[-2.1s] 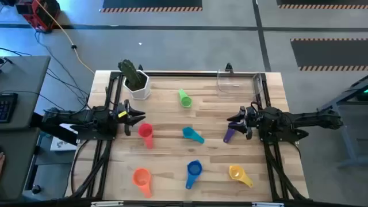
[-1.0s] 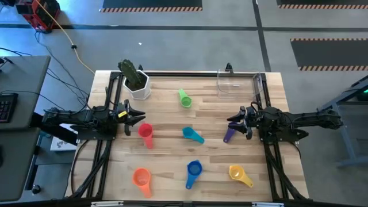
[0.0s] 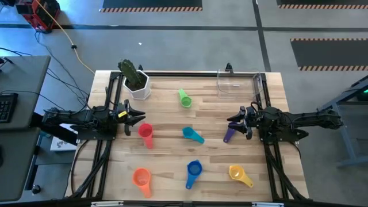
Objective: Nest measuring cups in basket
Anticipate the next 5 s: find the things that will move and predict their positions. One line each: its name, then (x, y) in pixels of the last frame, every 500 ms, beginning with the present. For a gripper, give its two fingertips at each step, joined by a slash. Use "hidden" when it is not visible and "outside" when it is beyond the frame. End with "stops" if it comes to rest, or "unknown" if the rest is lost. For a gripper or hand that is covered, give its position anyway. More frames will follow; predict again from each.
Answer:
robot's left gripper: (145, 114)/(145, 117) (145, 114)/(145, 117) (145, 114)/(146, 117) (145, 114)/(145, 117) (144, 109)/(144, 111) (142, 105)/(142, 107) (139, 100)/(139, 102) (132, 97)/(132, 98) (135, 104)/(135, 105) (136, 114)/(137, 115) (138, 119)/(141, 121)

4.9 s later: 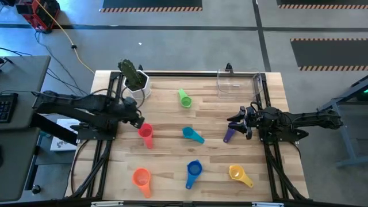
red measuring cup: (146, 135) (146, 135) (146, 135) (146, 135) (146, 135) (147, 140) (146, 148) (143, 165) (140, 180) stops
robot's left gripper: (138, 118)/(140, 119) (138, 123)/(140, 124) (137, 124)/(140, 126) (138, 126)/(140, 127) (140, 127)/(142, 128) (142, 129)/(143, 129) (141, 139)/(141, 139) (135, 156)/(135, 156) (134, 171)/(134, 171) stops

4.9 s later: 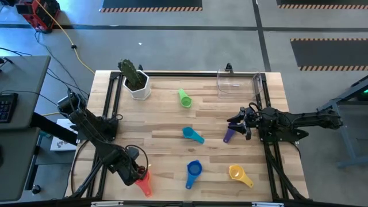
robot's left gripper: (134, 172)/(134, 172) (133, 171)/(135, 172) (134, 173)/(137, 174) (140, 176)/(142, 177) (147, 175)/(149, 177) (152, 170)/(154, 171) (154, 166)/(156, 168) (154, 164)/(156, 166) (142, 161)/(144, 163) (133, 165)/(135, 167) (130, 168)/(131, 170)
robot's right gripper: (227, 127)/(226, 121) (227, 127)/(226, 121) (227, 127)/(226, 121) (227, 127)/(226, 121) (227, 124)/(227, 122) (228, 117)/(227, 118) (238, 113)/(233, 113) (219, 128)/(219, 127) (205, 154)/(207, 152) (198, 162)/(204, 160) (197, 166)/(203, 164)

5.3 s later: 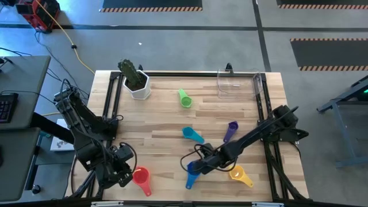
red measuring cup: (143, 181) (143, 181) (143, 181) (143, 181) (143, 181) (143, 180) (145, 180) (147, 180) (155, 180) (160, 181) (160, 181)
orange measuring cup: (143, 181) (143, 181) (143, 181) (143, 181) (143, 181) (143, 181) (145, 181) (147, 181) (155, 181) (160, 181) (160, 181)
blue measuring cup: (194, 173) (195, 174) (190, 168) (184, 163) (181, 159) (181, 158) (181, 158) (182, 158) (182, 155) (183, 154) (179, 159)
robot's left gripper: (130, 168)/(131, 170) (133, 165)/(134, 168) (140, 159)/(142, 161) (133, 167)/(135, 169) (128, 174)/(130, 176) (124, 178)/(127, 180) (125, 180)/(127, 181) (131, 175)/(133, 176) (143, 172)/(146, 173) (150, 168)/(152, 169) (144, 158)/(146, 160)
robot's right gripper: (198, 167)/(204, 165) (201, 167)/(202, 166) (198, 168)/(198, 168) (185, 157)/(186, 157) (184, 149)/(184, 149) (184, 149)/(184, 148) (184, 149)/(184, 149) (184, 149)/(184, 148) (184, 146)/(184, 145) (187, 144)/(187, 144) (188, 154)/(188, 153)

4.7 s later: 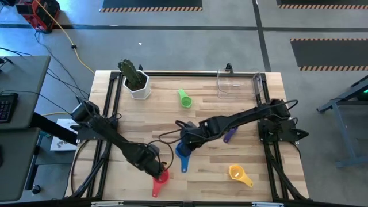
blue measuring cup: (184, 155) (176, 161) (170, 164) (167, 163) (163, 163) (154, 171) (156, 179) (159, 181) (160, 180) stops
robot's left gripper: (148, 166)/(150, 168) (143, 153)/(145, 155) (133, 140)/(135, 142) (128, 134)/(130, 136) (134, 145)/(136, 148) (131, 142)/(133, 145) stops
robot's right gripper: (187, 146)/(188, 146) (183, 157)/(183, 157) (170, 153)/(170, 153) (167, 155)/(167, 155) (168, 156)/(168, 156) (160, 161)/(160, 161) (163, 171)/(163, 171) (166, 172)/(166, 172) (168, 171)/(168, 170) stops

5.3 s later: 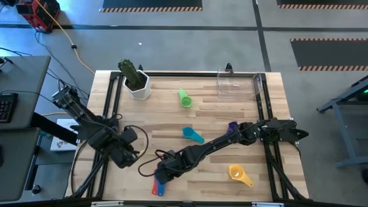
robot's left gripper: (130, 147)/(132, 149) (132, 160)/(134, 162) (139, 173)/(141, 176) (143, 180)/(145, 182) (152, 183)/(153, 185) (155, 182)/(156, 185) (153, 182)/(154, 184) (145, 175)/(146, 177) (143, 170)/(144, 173) (144, 166)/(145, 168) (146, 163)/(147, 166)
robot's right gripper: (168, 178)/(172, 176) (171, 186)/(174, 184) (170, 186)/(173, 184) (167, 187)/(171, 185) (166, 187)/(170, 185) (167, 187)/(171, 186) (171, 188)/(174, 186) (182, 184)/(186, 182) (202, 177)/(206, 174) (208, 166)/(211, 163) (225, 156)/(229, 154)

